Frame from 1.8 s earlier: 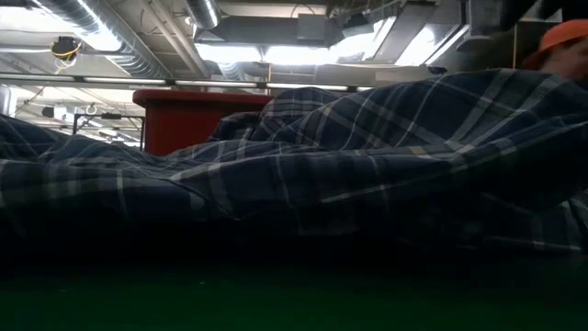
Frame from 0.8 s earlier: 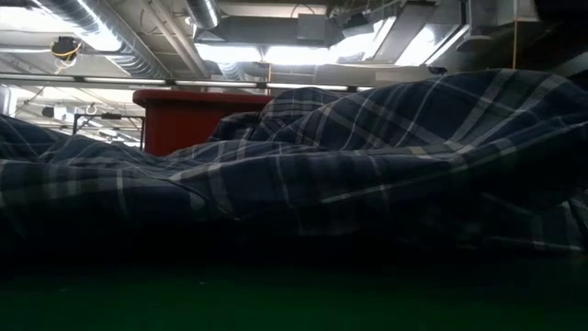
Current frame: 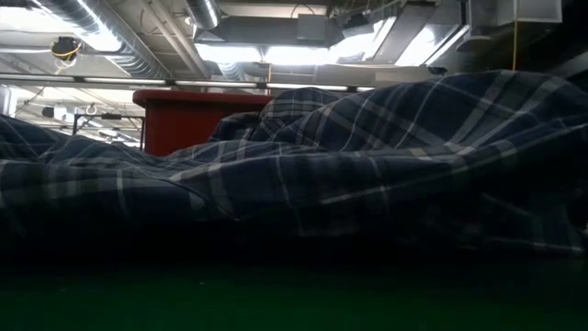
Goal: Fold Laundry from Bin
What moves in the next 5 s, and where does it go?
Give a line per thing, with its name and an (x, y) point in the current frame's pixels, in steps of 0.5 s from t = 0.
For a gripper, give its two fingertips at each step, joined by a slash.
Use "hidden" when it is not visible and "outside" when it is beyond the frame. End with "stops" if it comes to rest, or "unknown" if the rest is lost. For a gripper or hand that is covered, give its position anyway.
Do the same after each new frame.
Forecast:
blue plaid shirt: (322, 179) (322, 181) (325, 173) (319, 156) (299, 163) (294, 165) (294, 165) (290, 165) (274, 170) (254, 175) (242, 181)

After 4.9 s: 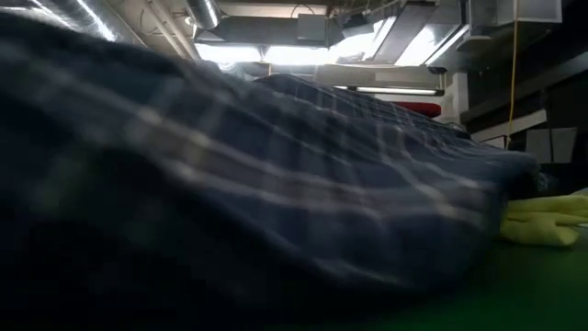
blue plaid shirt: (239, 179) (254, 190) (269, 201) (285, 211) stops
right gripper: outside outside outside outside outside outside outside (540, 154)/(578, 170) (540, 169)/(574, 179) (538, 181)/(567, 189) outside

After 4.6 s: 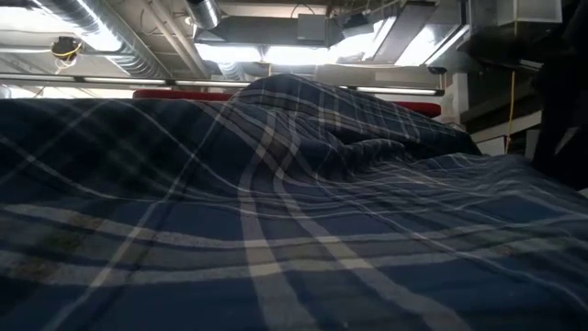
blue plaid shirt: (285, 211) (288, 211) (291, 211) (294, 211) (294, 213) (294, 213) (291, 219) (279, 203) (253, 153) (241, 139) (239, 138)
left gripper: outside outside outside (353, 67)/(367, 57) (338, 24)/(443, 44) (377, 143)/(455, 124) (431, 203)/(514, 191) (464, 239)/(549, 232) outside outside outside
right gripper: (537, 184)/(565, 191) outside outside outside outside outside outside outside outside outside (460, 48)/(510, 57)

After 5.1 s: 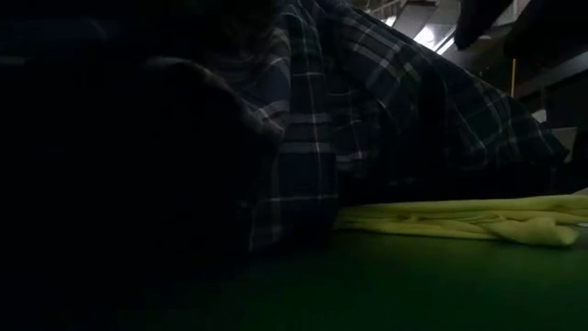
blue plaid shirt: (239, 138) (239, 138) (239, 138) (239, 138) (237, 139) (236, 141) (238, 140) (243, 138) (249, 136) stops
folded yellow cloth: (473, 219) (473, 219) (473, 219) (473, 219) (470, 218) (467, 218) (469, 218) (480, 220) (492, 222) stops
right gripper: (460, 48)/(510, 57) (428, 121)/(496, 125) (411, 171)/(479, 171) (416, 183)/(458, 183) (415, 192)/(440, 192) (413, 195)/(432, 195) (430, 194)/(447, 194) (457, 192)/(474, 192) (474, 191)/(491, 191) (465, 191)/(483, 191) (457, 191)/(475, 191)

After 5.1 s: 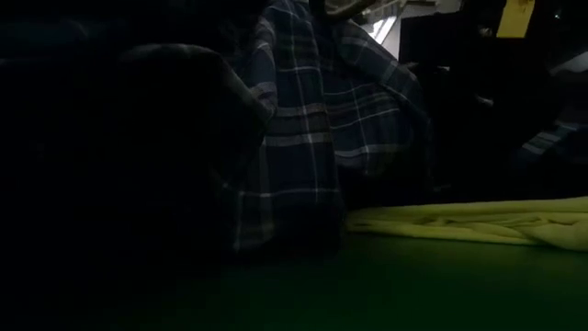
blue plaid shirt: (253, 136) (253, 137) (254, 138) (264, 137) (277, 144) (289, 156) stops
right gripper: (455, 191)/(473, 191) (452, 190)/(473, 190) (463, 179)/(485, 179) (514, 143)/(535, 143) outside outside outside outside outside outside outside

